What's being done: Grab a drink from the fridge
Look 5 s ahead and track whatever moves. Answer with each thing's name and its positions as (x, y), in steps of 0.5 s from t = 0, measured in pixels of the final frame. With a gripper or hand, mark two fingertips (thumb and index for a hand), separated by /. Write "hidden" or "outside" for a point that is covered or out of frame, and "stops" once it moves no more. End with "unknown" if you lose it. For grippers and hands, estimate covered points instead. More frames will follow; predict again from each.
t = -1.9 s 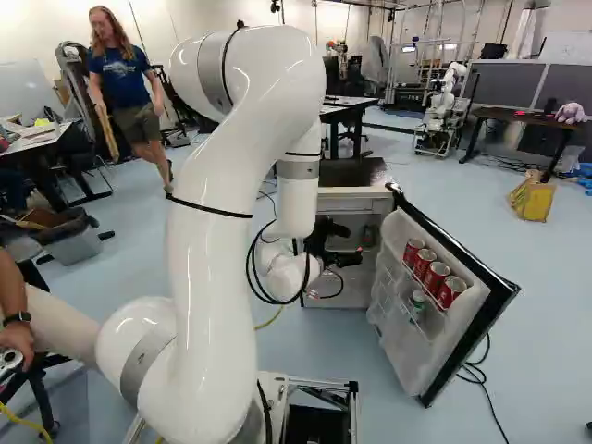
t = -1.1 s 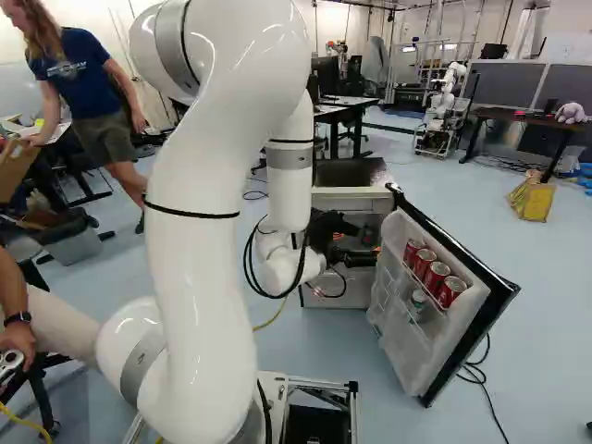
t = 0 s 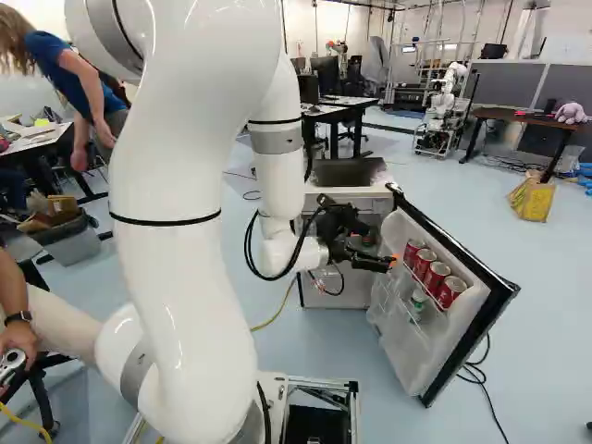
black gripper with orange tips: (397, 259)/(363, 234) (400, 271)/(372, 241) (400, 267)/(374, 236) (399, 265)/(375, 233) (398, 268)/(372, 237) (402, 267)/(378, 234) (406, 263)/(382, 232) (408, 260)/(385, 232) (407, 258)/(387, 233) (406, 256)/(389, 235) (407, 256)/(391, 236)

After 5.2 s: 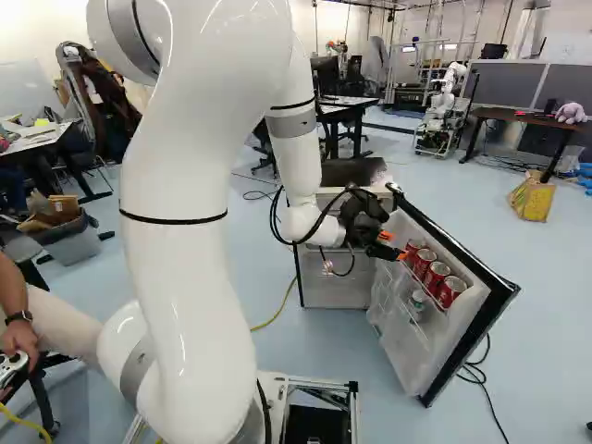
black gripper with orange tips: (407, 256)/(392, 237) (408, 257)/(395, 239) (408, 257)/(396, 241) (408, 257)/(396, 240) (408, 255)/(396, 238) (409, 254)/(397, 237) (410, 254)/(398, 236) (408, 254)/(398, 236) (410, 255)/(400, 237) (412, 256)/(402, 237) (414, 256)/(405, 237)

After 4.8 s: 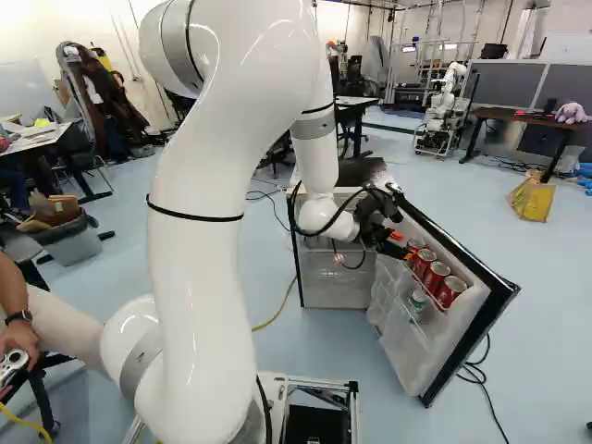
black gripper with orange tips: (413, 256)/(403, 237) (417, 256)/(407, 238) (415, 254)/(406, 236) (414, 253)/(405, 235) (414, 253)/(405, 235) (414, 253)/(405, 235) (416, 252)/(405, 235) (417, 250)/(406, 235) (418, 250)/(406, 235) (419, 249)/(406, 234) (423, 249)/(410, 234)
seated operator's hand with wristwatch: (2, 354)/(31, 371) (2, 354)/(30, 371) (2, 354)/(30, 371) (5, 355)/(30, 371) (13, 357)/(30, 371) (17, 355)/(30, 371) (16, 357)/(30, 371) (7, 355)/(30, 371) (2, 354)/(30, 371) stops

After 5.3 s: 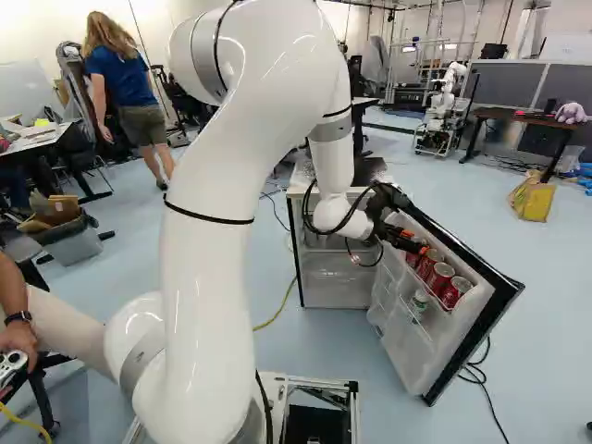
red soda can: (415, 251) (416, 252) (419, 252) (421, 250) (419, 250) (408, 252) (390, 249) (373, 241) (357, 229) (341, 212) (333, 195)
black gripper with orange tips: (426, 250)/(413, 235) (427, 250)/(415, 236) (431, 250)/(419, 236) (436, 246)/(422, 233) (434, 245)/(420, 232) (420, 246)/(406, 233) (402, 244)/(388, 231) (383, 235)/(369, 224) (366, 222)/(352, 212) (351, 205)/(336, 197) (342, 188)/(327, 180)

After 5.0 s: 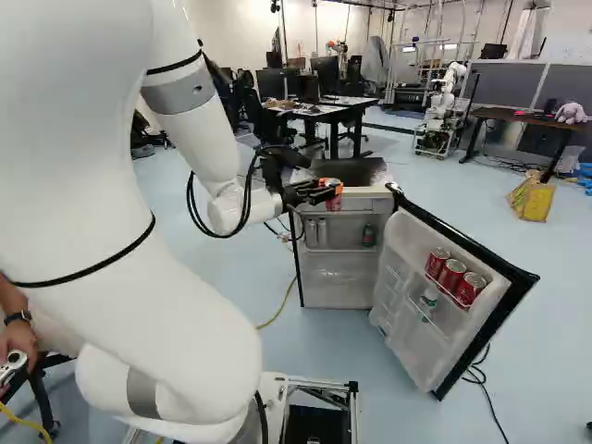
red soda can: (333, 195) (327, 191) (322, 186) (316, 181) (311, 176) stops
black gripper with orange tips: (342, 188)/(327, 180) (337, 185)/(321, 177) (331, 179)/(315, 172) (325, 173)/(310, 168) (319, 167)/(304, 164) (315, 166)/(301, 164) (316, 166)/(302, 163) (317, 166)/(302, 163) (322, 166)/(296, 164) (328, 170)/(296, 166) (335, 176)/(302, 168)

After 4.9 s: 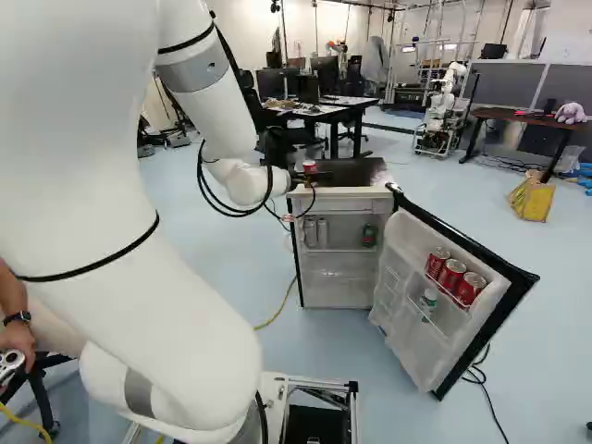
black gripper with orange tips: (333, 175)/(298, 168) (344, 180)/(317, 169) (354, 185)/(336, 170) (367, 190)/(355, 172) (383, 193)/(372, 175) (400, 196)/(388, 178) (419, 201)/(407, 183) (440, 207)/(428, 189) (462, 212)/(450, 195) (483, 216)/(470, 200) (495, 219)/(481, 203)

